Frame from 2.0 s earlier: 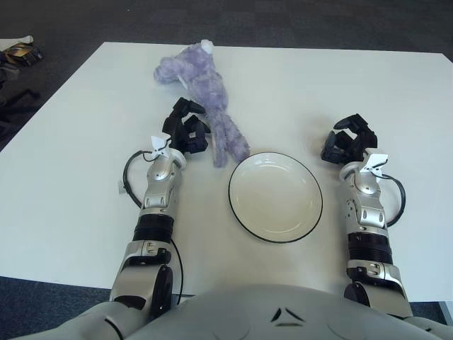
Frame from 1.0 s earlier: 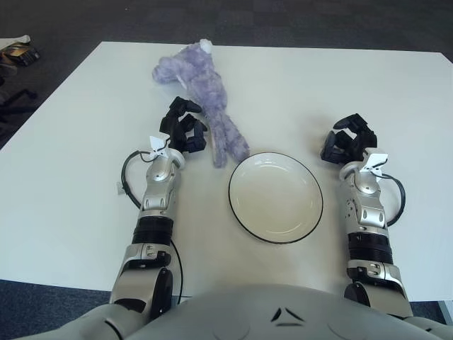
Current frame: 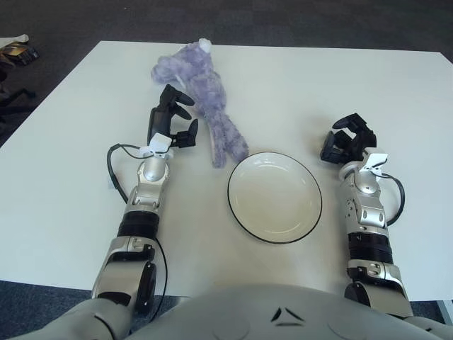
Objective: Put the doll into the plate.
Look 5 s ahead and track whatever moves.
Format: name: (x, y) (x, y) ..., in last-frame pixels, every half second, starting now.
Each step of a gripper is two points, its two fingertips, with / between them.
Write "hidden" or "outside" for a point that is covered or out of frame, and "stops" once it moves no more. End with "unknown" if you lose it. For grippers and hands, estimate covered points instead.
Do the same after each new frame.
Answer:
left gripper: (197, 119)/(195, 103) (195, 114)/(189, 90) (193, 110)/(184, 76) (192, 105)/(179, 63) (193, 100)/(180, 47) (191, 95)/(180, 37) (189, 89)/(180, 29) (186, 86)/(186, 27) (183, 91)/(197, 40) (183, 96)/(198, 43) (188, 96)/(201, 41)

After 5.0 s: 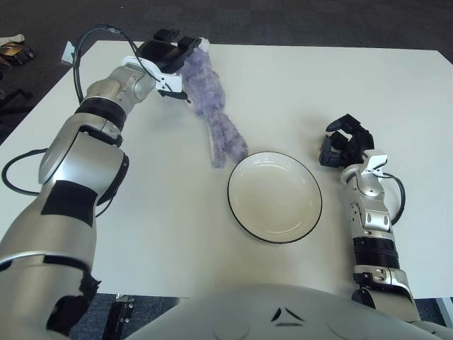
left gripper: (188, 96)/(201, 41) (189, 94)/(197, 40) (190, 98)/(197, 43) (188, 98)/(199, 44) (185, 95)/(198, 45) (180, 90)/(195, 48) (177, 86)/(188, 51) (177, 88)/(186, 54) (179, 95)/(184, 57) (179, 100)/(183, 58) (176, 101)/(182, 58)

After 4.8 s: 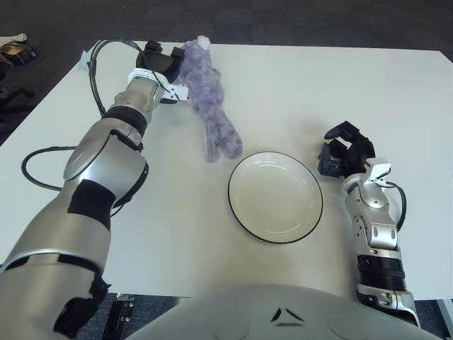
left gripper: (177, 101)/(182, 59) (175, 100)/(183, 56) (175, 94)/(186, 49) (175, 93)/(185, 50) (175, 94)/(184, 53) (177, 95)/(185, 54) (178, 95)/(186, 58) (178, 95)/(186, 63) (179, 94)/(187, 64) (179, 93)/(187, 66) (179, 92)/(186, 69)

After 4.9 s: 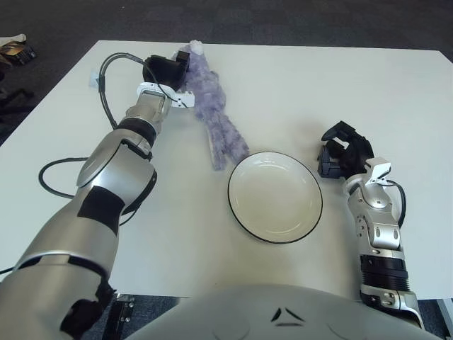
purple plush bunny doll: (204, 100) (205, 101) (206, 101) (209, 102) (215, 101) (221, 101) (225, 100) (228, 98) (229, 98) stops
left gripper: (179, 92)/(186, 69) (180, 93)/(187, 70) (182, 95)/(188, 71) (184, 96)/(190, 71) (193, 95)/(196, 70) (201, 95)/(203, 70) (208, 93)/(207, 68) (214, 90)/(210, 67) (217, 87)/(211, 66) (220, 85)/(212, 64) (223, 83)/(212, 63)
right gripper: (323, 145)/(321, 140) (310, 133)/(309, 127) (296, 121)/(297, 115) (283, 109)/(286, 102) (275, 93)/(282, 84) (266, 78)/(277, 67) (261, 79)/(272, 61) (258, 85)/(268, 59) (259, 90)/(269, 62) (261, 94)/(271, 64) (262, 98)/(272, 65)

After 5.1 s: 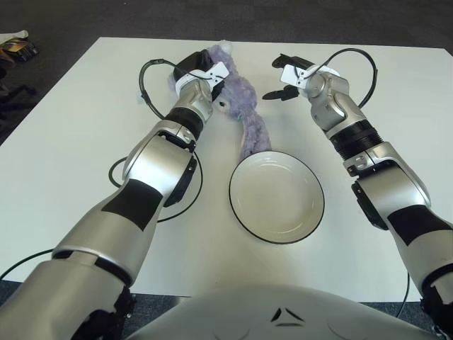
right gripper: (262, 98)/(272, 65) (259, 97)/(270, 67) (253, 101)/(263, 73) (246, 102)/(258, 75) (240, 101)/(254, 77) (239, 96)/(256, 74) (240, 94)/(260, 73) (240, 93)/(262, 73) (239, 93)/(262, 73) (237, 95)/(261, 74) (236, 97)/(260, 73)

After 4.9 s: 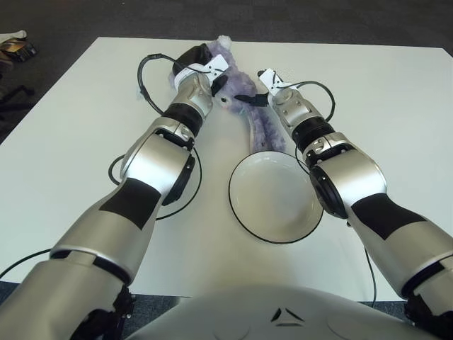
left gripper: (227, 76)/(212, 55) (227, 74)/(212, 53) (226, 74)/(211, 52) (226, 74)/(210, 52) (229, 73)/(212, 51) (230, 72)/(214, 49) (229, 72)/(214, 48) (229, 70)/(214, 47) (229, 70)/(214, 47) (231, 69)/(215, 45) (232, 67)/(216, 42)
right gripper: (234, 97)/(258, 74) (242, 98)/(268, 68) (251, 97)/(277, 61) (252, 99)/(276, 65) (246, 100)/(270, 72) (239, 99)/(262, 74) (234, 99)/(254, 73) (230, 104)/(250, 75) (226, 107)/(247, 75) (230, 106)/(248, 78) (236, 103)/(251, 82)

